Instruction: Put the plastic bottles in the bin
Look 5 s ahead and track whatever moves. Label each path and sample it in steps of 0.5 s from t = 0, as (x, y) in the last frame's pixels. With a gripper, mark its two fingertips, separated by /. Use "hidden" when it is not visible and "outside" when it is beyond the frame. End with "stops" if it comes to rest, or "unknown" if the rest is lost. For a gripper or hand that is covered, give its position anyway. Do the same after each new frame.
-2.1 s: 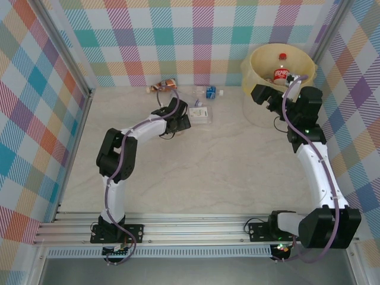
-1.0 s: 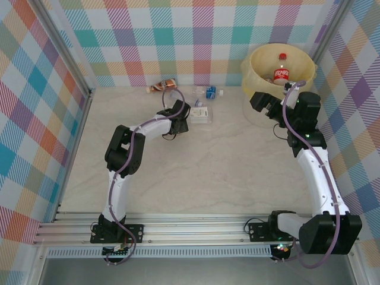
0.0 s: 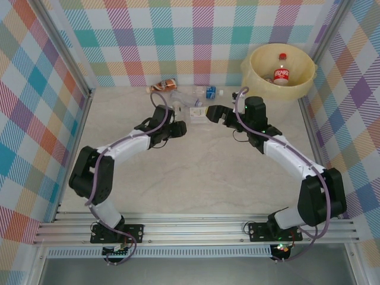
green-capped plastic bottle: (178, 113) (185, 114) (192, 115) (197, 116) (202, 114) (230, 107) (265, 81) (291, 67) hidden hidden hidden
robot's left gripper: (173, 129)/(183, 128) (180, 124)/(191, 128) (189, 127)/(198, 132) (190, 125)/(200, 131) (186, 121)/(204, 130) (159, 116)/(181, 117) (154, 119)/(176, 117) (154, 120)/(175, 117) (152, 120)/(174, 117) (150, 123)/(172, 119) (152, 127)/(173, 123)
robot's right gripper: (207, 110)/(220, 114) (193, 103)/(204, 110) (193, 104)/(200, 109) (195, 101)/(200, 104) (197, 97)/(202, 99) (229, 87)/(236, 89) (268, 61)/(278, 62) (300, 35)/(312, 36) (294, 46)/(310, 44) (293, 48)/(315, 45) (280, 45)/(308, 44)

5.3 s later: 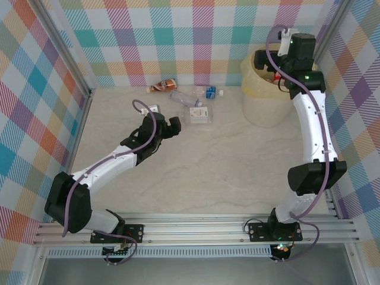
square clear bottle with white label: (198, 115) (198, 115) (198, 115) (198, 116) (195, 122) (192, 129) (191, 132) (193, 131) (193, 130) (194, 129) (197, 132)
robot's left gripper: (154, 125)/(174, 120) (160, 122)/(179, 117) (169, 112)/(187, 109) (177, 110)/(189, 110) (173, 124)/(184, 123) (173, 126)/(190, 125) (179, 129)/(195, 127) (180, 134)/(198, 138) (180, 135)/(197, 141) (183, 135)/(197, 141) (182, 140)/(196, 147)
robot's right gripper: (260, 54)/(286, 54) (214, 80)/(232, 75) (207, 101)/(225, 99) (213, 99)/(232, 97) (212, 101)/(231, 100) (211, 109)/(227, 117) (208, 119)/(221, 130) (214, 113)/(229, 123) (216, 113)/(232, 122) (217, 115)/(234, 123) (215, 120)/(230, 129)

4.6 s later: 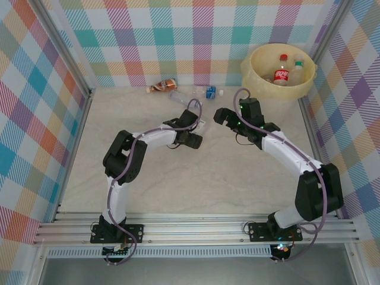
square clear bottle with white label: (192, 129) (198, 133) (211, 134) (212, 134) (221, 130) (228, 115) (242, 85) (266, 55) (272, 58) (270, 62) (270, 62)
robot's left gripper: (182, 136)/(197, 142) (186, 139)/(200, 147) (197, 140)/(211, 148) (200, 140)/(213, 148) (197, 133)/(215, 141) (162, 124)/(182, 122) (149, 134)/(170, 126) (148, 135)/(168, 127) (148, 136)/(168, 127) (148, 138)/(168, 130) (147, 139)/(166, 131)
robot's right gripper: (218, 115)/(235, 124) (213, 119)/(227, 129) (212, 118)/(221, 128) (214, 122)/(220, 128) (223, 119)/(230, 124) (231, 111)/(239, 116) (242, 74)/(251, 79) (277, 43)/(287, 50) (275, 39)/(285, 49) (276, 48)/(292, 60) (259, 44)/(276, 53)

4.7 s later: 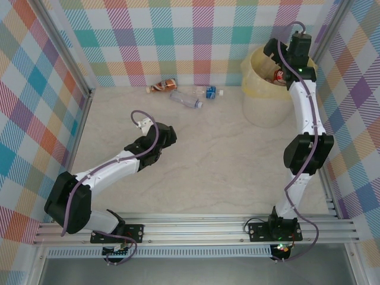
clear unlabelled bottle: (186, 99) (186, 99) (186, 99) (186, 99) (186, 99) (178, 102) (169, 109) (164, 113) (162, 115) (163, 121) (180, 119)
robot's left gripper: (148, 139)/(167, 131) (146, 137)/(165, 128) (147, 128)/(165, 118) (152, 121)/(167, 109) (161, 117)/(173, 105) (165, 113)/(176, 101) (160, 118)/(173, 105) (156, 119)/(169, 108) (156, 123)/(168, 114) (159, 128)/(167, 124) (178, 118)/(187, 118)
robot's right gripper: (271, 45)/(288, 57) (252, 49)/(267, 57) (226, 58)/(240, 59) (197, 86)/(210, 88) (190, 91)/(203, 97) (183, 96)/(194, 103) (176, 106)/(184, 110) (174, 107)/(183, 108) (181, 101)/(191, 101) (187, 101)/(199, 101) (198, 100)/(211, 107)

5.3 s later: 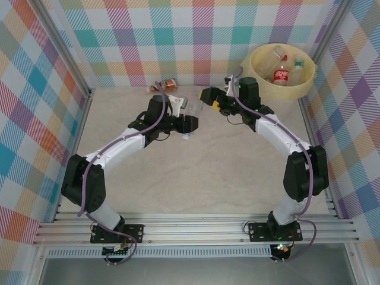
clear unlabelled bottle: (192, 116) (200, 112) (208, 108) (216, 104) (259, 81) (292, 64) (286, 67) (280, 71) (277, 73) stops
robot's left gripper: (191, 121)/(199, 122) (199, 122)/(206, 124) (200, 122)/(208, 124) (191, 117)/(205, 121) (172, 115)/(190, 117) (174, 120)/(192, 120) (174, 120)/(192, 120) (175, 121)/(193, 121) (175, 123)/(193, 122) (171, 122)/(190, 121) (161, 124)/(180, 118)
robot's right gripper: (199, 96)/(210, 104) (199, 98)/(206, 105) (200, 101)/(204, 105) (218, 86)/(224, 89) (271, 46)/(279, 51) (306, 45)/(312, 53) (283, 51)/(292, 61) (285, 50)/(301, 59) (272, 67)/(282, 72) (268, 65)/(279, 70) (246, 56)/(260, 58)

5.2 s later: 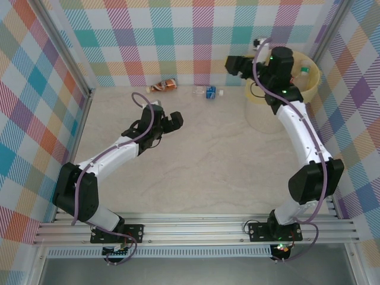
clear bottle with blue label: (208, 92) (208, 92) (208, 92) (208, 92) (207, 92) (205, 94) (202, 99) (194, 104) (184, 104) (182, 99) (181, 97)
robot's left gripper: (159, 124)/(177, 117) (156, 127)/(174, 119) (154, 129)/(171, 120) (155, 129)/(172, 120) (157, 125)/(173, 115) (156, 125)/(171, 115) (155, 126)/(170, 115) (156, 123)/(171, 112) (163, 121)/(177, 111) (162, 113)/(177, 104) (163, 103)/(175, 94)
robot's right gripper: (226, 58)/(240, 58) (191, 82)/(205, 80) (190, 77)/(207, 77) (196, 85)/(211, 86) (194, 90)/(207, 92) (187, 93)/(202, 96) (193, 85)/(208, 88) (187, 105)/(202, 108) (181, 101)/(196, 104) (185, 95)/(200, 102) (190, 86)/(201, 93)

